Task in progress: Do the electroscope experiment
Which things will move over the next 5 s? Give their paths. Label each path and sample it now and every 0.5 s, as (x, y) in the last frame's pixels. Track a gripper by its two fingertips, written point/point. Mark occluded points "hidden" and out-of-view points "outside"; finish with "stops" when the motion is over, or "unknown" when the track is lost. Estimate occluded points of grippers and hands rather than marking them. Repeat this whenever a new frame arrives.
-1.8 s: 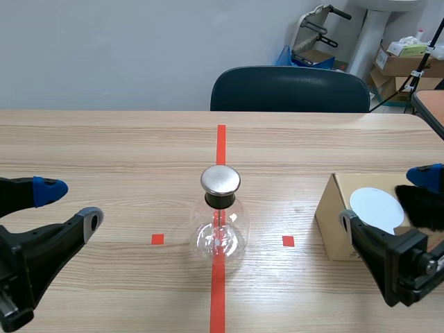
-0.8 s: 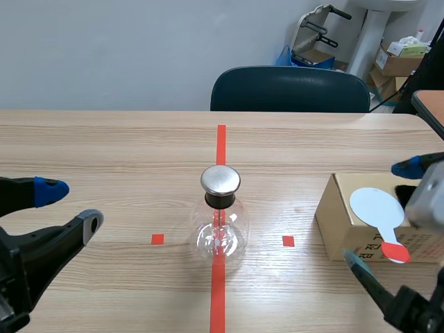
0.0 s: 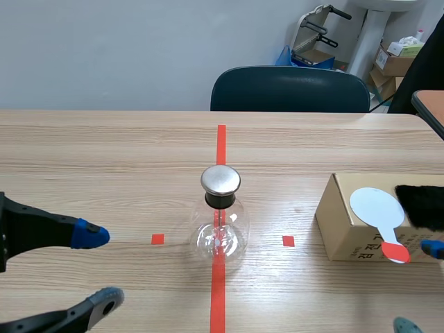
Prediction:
robot's left gripper: (109, 244)/(121, 291) (134, 276)/outside (139, 274)/outside (139, 274)/outside (138, 276)/outside stops
robot's right gripper: (399, 329)/(425, 257) (383, 290)/(410, 231) (370, 277)/(394, 221) (371, 273)/(395, 219) (382, 250)/(385, 243) (384, 245)/(384, 244) stops

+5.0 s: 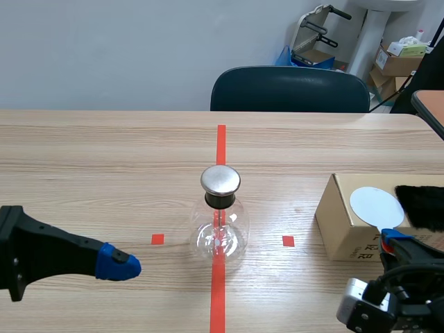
white paddle with red-taped handle: (380, 218) (380, 218) (381, 213) (382, 187) (370, 171) (348, 162) (326, 153) (321, 147) stops
robot's left gripper: (138, 278)/outside (138, 274)/outside (138, 274)/outside (134, 257)/(142, 305) (123, 232)/(128, 241) (122, 222)/(122, 222) (142, 238)/(142, 238) (157, 247)/(157, 247) (172, 251)/(172, 251) (178, 251)/(178, 251) (178, 252)/(178, 252)
robot's right gripper: (384, 244)/(384, 244) (384, 244)/(384, 244) (384, 244)/(384, 244) (391, 232)/(391, 231) (383, 172)/(383, 171) (343, 156)/(343, 155) (316, 174)/(316, 174) (320, 170)/(320, 170) stops

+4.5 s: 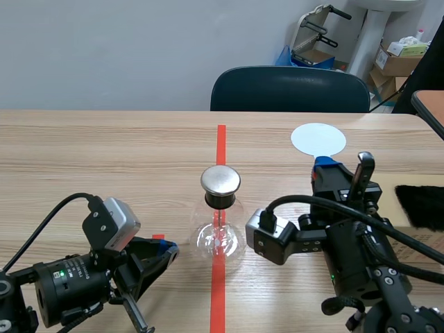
white paddle with red-taped handle: (319, 147) (319, 147) (319, 148) (318, 148) (319, 148) (319, 149) (319, 149) (320, 150) (302, 153) (254, 161) (220, 169)
robot's right gripper: (319, 171)/(319, 170) (318, 171)/(318, 170) (318, 171)/(318, 170) (318, 171)/(318, 170) (318, 171)/(318, 170) (318, 171)/(318, 170) (319, 172)/(319, 171) (319, 172)/(319, 171) (309, 174)/(309, 173) (259, 184)/(259, 183) (234, 193)/(234, 192)

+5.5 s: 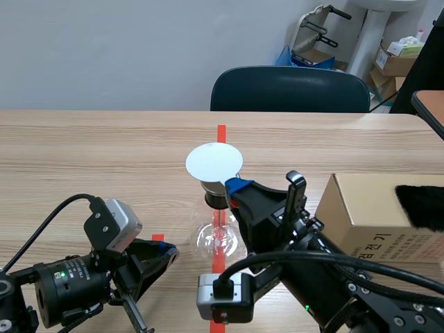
white paddle with red-taped handle: (219, 171) (274, 157) (314, 151) (316, 154) (258, 164) (224, 174) (223, 176) (266, 166) (333, 154) (342, 155) (342, 155)
robot's right gripper: (233, 194)/(233, 193) (264, 183)/(264, 183) (325, 181)/(325, 180) (319, 177)/(319, 176) (259, 189)/(259, 189) (235, 202)/(235, 201) (235, 202)/(235, 202) (274, 185)/(274, 185) (341, 178)/(341, 177) stops

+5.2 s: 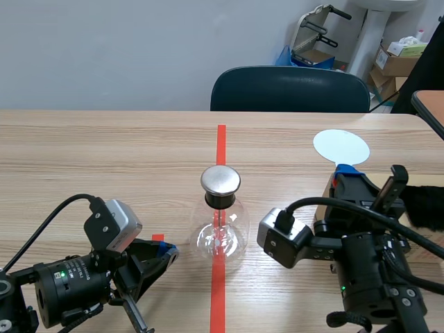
white paddle with red-taped handle: (342, 155) (343, 154) (385, 129) (410, 137) (425, 167) (439, 198) (428, 212) (424, 216) (437, 216) (442, 214) (442, 213)
robot's left gripper: (178, 253)/(178, 253) (177, 253)/(177, 253) (163, 249)/(163, 249) (119, 248)/(136, 284) (99, 280)/outside (93, 289)/outside (93, 291)/outside (105, 272)/outside stops
robot's right gripper: (340, 178)/(340, 177) (336, 178)/(337, 177) (378, 147)/(378, 146) (438, 172)/(439, 171) outside outside outside outside outside outside outside

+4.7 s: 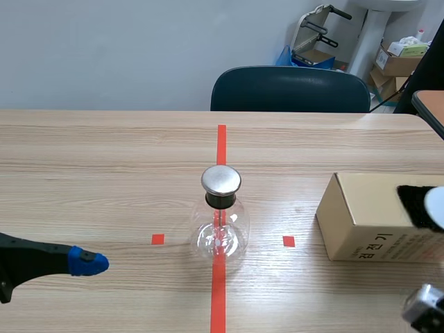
white paddle with red-taped handle: (442, 212) (442, 213) (442, 214) (441, 216) (440, 218) (439, 217) (437, 217) (433, 219) (438, 215) hidden hidden
robot's right gripper: outside outside outside (443, 256)/outside outside (437, 252)/(437, 252) outside (431, 249)/(431, 248) outside outside (440, 250)/(441, 249)

